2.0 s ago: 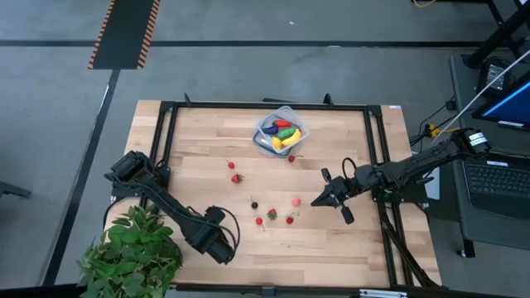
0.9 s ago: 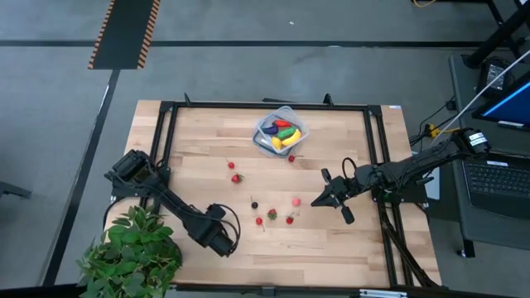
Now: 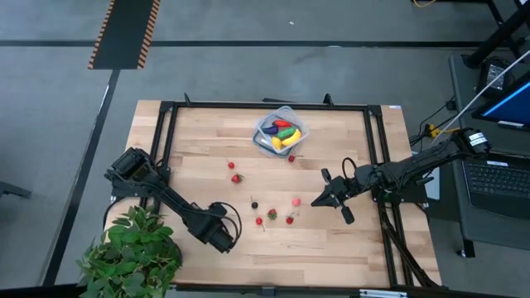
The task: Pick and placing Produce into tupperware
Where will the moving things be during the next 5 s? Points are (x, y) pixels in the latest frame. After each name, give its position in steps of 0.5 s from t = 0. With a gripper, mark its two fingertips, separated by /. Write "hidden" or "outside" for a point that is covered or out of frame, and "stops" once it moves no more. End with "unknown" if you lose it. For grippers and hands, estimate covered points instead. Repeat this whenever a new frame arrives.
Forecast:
tan toy potato: hidden hidden hidden hidden (257, 217) (260, 214) (268, 198) (271, 178) (274, 160) (275, 148) hidden
robot's left gripper: (203, 221)/(212, 230) (206, 221)/(212, 229) (217, 212)/(223, 220) (238, 209)/(241, 219) (260, 211)/(261, 222) (266, 210)/(264, 221) (273, 194)/(273, 204) (276, 169)/(277, 179) (280, 158)/(281, 167) (276, 143)/(279, 152) (281, 130)/(283, 139)
robot's right gripper: (312, 206)/(312, 206) (312, 206)/(312, 206) (312, 206)/(312, 206) (312, 206)/(312, 206) (312, 206)/(312, 206) (312, 206)/(312, 206) (312, 206)/(312, 206) (309, 200)/(309, 200) (308, 194)/(307, 194) (305, 180)/(305, 180) (304, 175)/(304, 175)

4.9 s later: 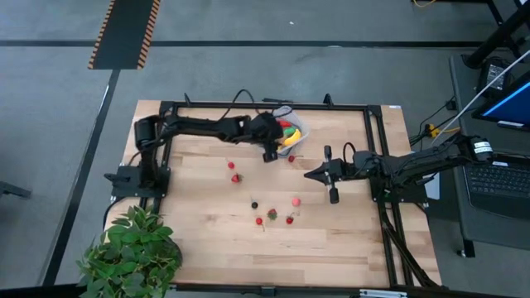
robot's left gripper: (280, 134)/(281, 143) (284, 126)/(284, 134) (283, 122)/(284, 130) (283, 123)/(284, 131) (284, 121)/(284, 129) (287, 124)/(288, 132) (283, 125)/(284, 133) (283, 125)/(284, 133) (281, 120)/(282, 134) (290, 133)/(289, 146) (293, 158)/(288, 171)

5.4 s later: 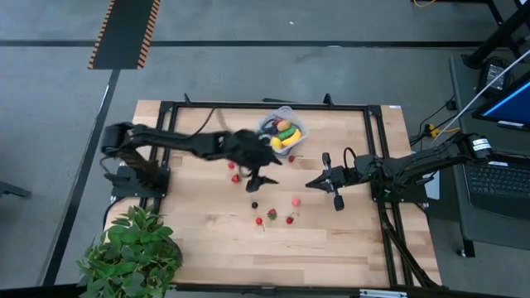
robot's left gripper: (282, 165)/(278, 182) (266, 170)/(265, 189) (260, 174)/(259, 193) stops
robot's right gripper: (306, 186)/(306, 186) (302, 190)/(302, 189) (300, 201)/(300, 201) (301, 195)/(301, 191) (303, 199)/(303, 189) (301, 203)/(302, 192) (298, 207)/(299, 197) (294, 211)/(294, 201) (293, 214)/(293, 204) stops

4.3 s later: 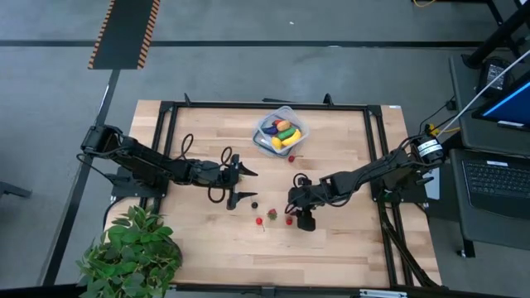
robot's right gripper: (291, 215)/(291, 205) (290, 215)/(290, 205) (290, 220)/(290, 210) (290, 220)/(290, 210) (294, 221)/(294, 211) (293, 221)/(293, 211) (296, 222)/(296, 208) (299, 221)/(300, 207) (299, 222)/(299, 209) (301, 223)/(302, 212) (303, 221)/(303, 217)

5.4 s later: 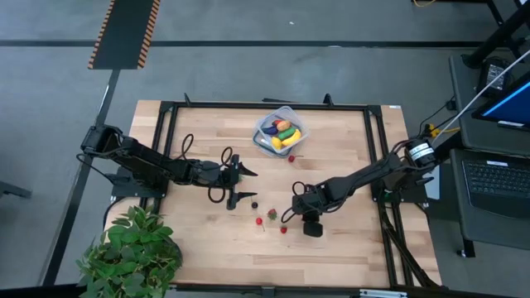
small pink toy fruit: hidden hidden hidden (316, 189) (317, 187) (314, 172) (306, 162) (296, 156) (288, 146) (285, 138) hidden
robot's right gripper: (303, 220)/(303, 216) (306, 200)/(306, 195) (309, 191)/(309, 187) (314, 193)/(313, 188) (315, 191)/(314, 186) (312, 176)/(312, 172) (303, 163)/(304, 159) (295, 159)/(297, 155) (287, 150)/(288, 146) (281, 139)/(282, 136) (281, 139)/(281, 136)

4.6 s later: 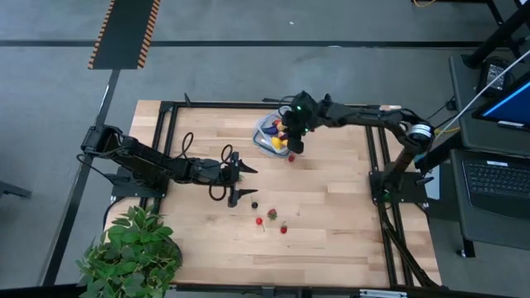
robot's left gripper: (259, 173)/(258, 190) (258, 173)/(258, 190) (258, 170)/(259, 187) (258, 170)/(259, 187) (258, 170)/(259, 187) (258, 170)/(259, 187) (258, 170)/(259, 187) (258, 170)/(258, 187) (247, 169)/(248, 185) (235, 170)/(239, 186) (233, 175)/(237, 190)
robot's right gripper: (281, 138)/(282, 135) (280, 139)/(280, 136) (283, 143)/(284, 140) (283, 147)/(283, 143) (279, 141)/(279, 137) (280, 142)/(282, 136) (278, 137)/(279, 130) (293, 145)/(292, 137) (307, 162)/(305, 153) stops

